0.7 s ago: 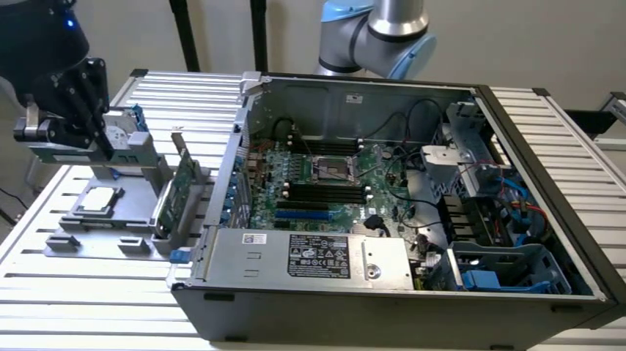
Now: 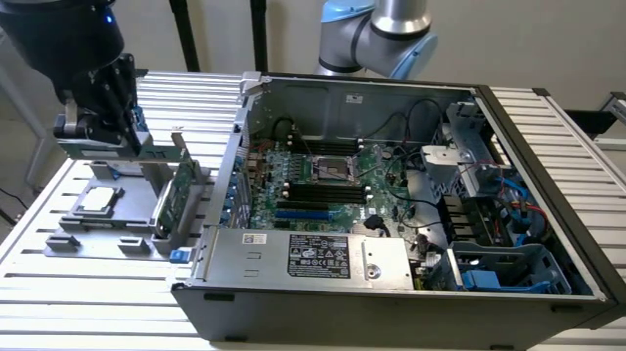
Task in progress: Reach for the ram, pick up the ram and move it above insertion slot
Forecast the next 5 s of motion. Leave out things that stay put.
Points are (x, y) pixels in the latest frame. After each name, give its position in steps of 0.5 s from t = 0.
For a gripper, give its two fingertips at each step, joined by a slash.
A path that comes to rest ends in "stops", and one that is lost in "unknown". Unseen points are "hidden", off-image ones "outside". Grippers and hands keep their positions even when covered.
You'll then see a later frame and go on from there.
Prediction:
green RAM stick: (120, 152) (140, 150) (160, 147) (180, 145) (201, 143) (220, 144) (239, 144) (259, 144) (279, 144) (297, 143) (309, 139)
gripper: (136, 153)/(136, 155) (157, 150)/(156, 153) (177, 148)/(176, 150) (197, 145)/(197, 148) (217, 144)/(217, 146) (237, 143)/(236, 146) (256, 144)/(256, 146) (275, 144)/(275, 147) (294, 145)/(294, 147) (313, 144)/(313, 146) (326, 140)/(327, 142)

